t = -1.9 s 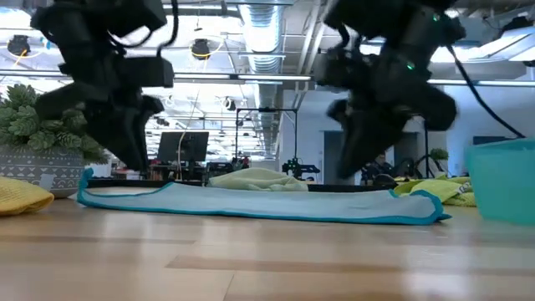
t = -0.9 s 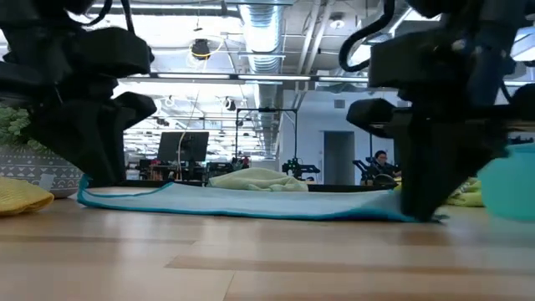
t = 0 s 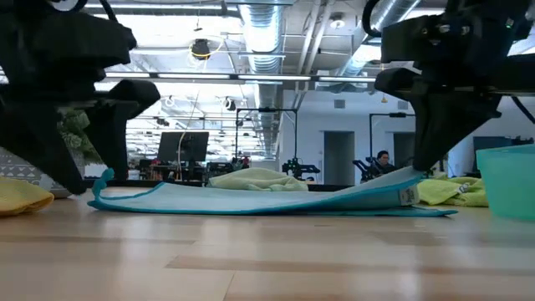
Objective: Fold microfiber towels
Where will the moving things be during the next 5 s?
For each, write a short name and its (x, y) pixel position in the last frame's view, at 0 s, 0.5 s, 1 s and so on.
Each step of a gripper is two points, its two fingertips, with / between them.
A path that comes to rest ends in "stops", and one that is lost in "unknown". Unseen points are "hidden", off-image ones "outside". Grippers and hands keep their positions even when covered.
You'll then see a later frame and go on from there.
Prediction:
light blue towel with teal trim: (267, 200) (268, 199) (268, 184) (273, 169) (273, 184) (271, 187) (268, 195) stops
robot's left gripper: (126, 183)/(88, 197) (115, 186)/(107, 189) (164, 129)/(164, 130) (188, 107)/(188, 107) (189, 148)/(189, 148) (154, 167)/(154, 167) (123, 187)/(123, 187) (106, 200)/(106, 200) (108, 200)/(108, 200) (117, 197)/(117, 197) (135, 164)/(120, 169)
robot's right gripper: (423, 167)/(423, 167) (425, 169)/(424, 168) (405, 145)/(405, 145) (358, 123)/(358, 122) (363, 150)/(363, 150) (389, 168)/(389, 167) (408, 179)/(407, 178) (423, 185)/(422, 184) (430, 186)/(428, 186) (436, 187)/(428, 186) (438, 162)/(413, 168)

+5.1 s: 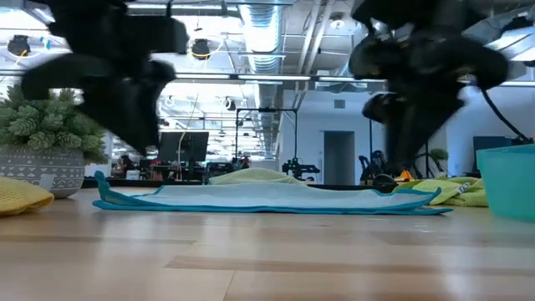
light blue towel with teal trim: (269, 199) (271, 203) (273, 204) (275, 204) (278, 204) (277, 204) (261, 207) (261, 207) (280, 204) (287, 202) (278, 222)
robot's left gripper: (162, 149)/(152, 156) (120, 205)/(114, 207) (183, 165)/(181, 167) (207, 202)/(207, 204) (214, 172)/(215, 174) (203, 193)/(204, 195) (161, 196)/(162, 199) (191, 175)/(193, 177) (153, 209)/(153, 209) (212, 179)/(212, 179) (173, 224)/(173, 225)
robot's right gripper: (405, 159)/(389, 163) (414, 221)/(414, 221) (376, 153)/(375, 153) (396, 199)/(396, 199) (386, 196)/(385, 196) (381, 174)/(381, 174) (366, 189)/(366, 189) (332, 170)/(332, 170) (341, 203)/(341, 202) (326, 163)/(325, 163) (327, 234)/(326, 234)

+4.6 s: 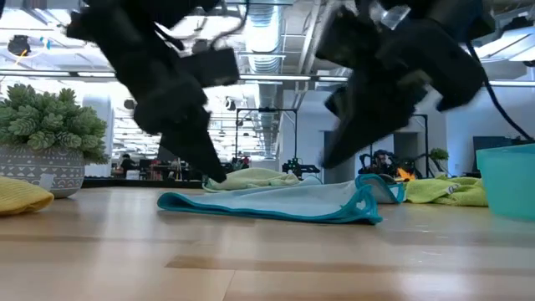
light blue towel with teal trim: (288, 202) (276, 227) (271, 244) (275, 247) stops
robot's left gripper: (223, 182)/(223, 182) (145, 225)/(145, 225) (93, 148)/(92, 147) (237, 193)/(238, 193) (205, 200)/(205, 201) (229, 172)/(229, 172) (211, 167)/(211, 167) (207, 159)/(207, 160) stops
robot's right gripper: (325, 167)/(324, 167) (328, 242)/(326, 242) (505, 284)/(491, 281) (524, 211)/(509, 210) (490, 241)/(479, 240) outside/(533, 238) outside outside outside outside outside

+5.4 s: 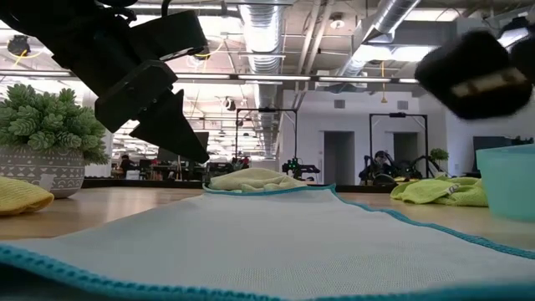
light blue towel with teal trim: (276, 246) (294, 224) (290, 225) (283, 243) (293, 242) (288, 246) (286, 244) (294, 242) (302, 243) (308, 243) (303, 239)
robot's left gripper: (206, 160)/(206, 161) (207, 156)/(208, 158) (203, 155)/(210, 161) (202, 157)/(208, 163) (185, 176)/(191, 184) (198, 179)/(208, 187) (186, 195)/(198, 205) (205, 190)/(212, 199) (211, 180)/(202, 184) (218, 189)/(217, 204) (238, 157)/(236, 167)

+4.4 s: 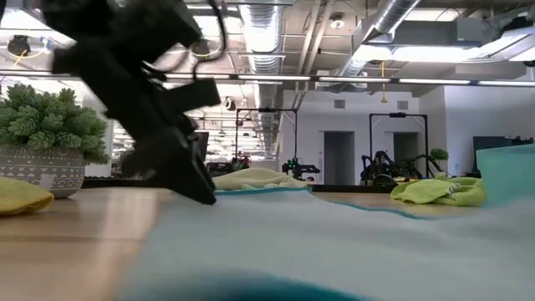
light blue towel with teal trim: (309, 244) (304, 240) (299, 236) (304, 231) (316, 241) (316, 242) (288, 222) (257, 217) (227, 217) (238, 226) (252, 221)
robot's left gripper: (210, 194)/(210, 208) (244, 158)/(243, 169) (201, 195)/(194, 206) (201, 207)/(193, 217) (231, 183)/(224, 184) (227, 194)/(224, 193) (203, 200)/(195, 208) (201, 171)/(181, 167) (157, 207)/(129, 222) (173, 150)/(153, 151) (131, 233)/(107, 252)
robot's right gripper: outside outside outside outside outside outside (490, 133)/(434, 122) (315, 170)/(315, 170) (356, 220)/(356, 219) (349, 181)/(347, 181) (327, 212)/(327, 212)

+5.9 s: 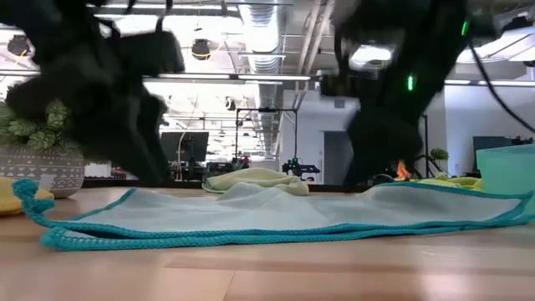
light blue towel with teal trim: (276, 213) (274, 211) (273, 208) (266, 205) (255, 204) (255, 204) (253, 203) (251, 201) (263, 203) (275, 205) (284, 207)
robot's left gripper: (167, 182)/(155, 191) (142, 184)/(131, 200) (159, 162)/(144, 163) (107, 204)/(83, 222) (115, 158)/(96, 162) (119, 176)/(97, 182) (123, 173)/(101, 178) (121, 172)/(93, 176) (124, 166)/(79, 177) (128, 165)/(86, 174) (128, 164)/(87, 174)
robot's right gripper: (346, 191)/(346, 191) (365, 197)/(365, 196) (383, 146)/(383, 146) (402, 193)/(401, 193) (437, 179)/(407, 167) (446, 223)/(404, 200) (418, 198)/(413, 196) (413, 172)/(408, 170) (457, 184)/(442, 180) (448, 182)/(445, 181) (488, 186)/(474, 183)

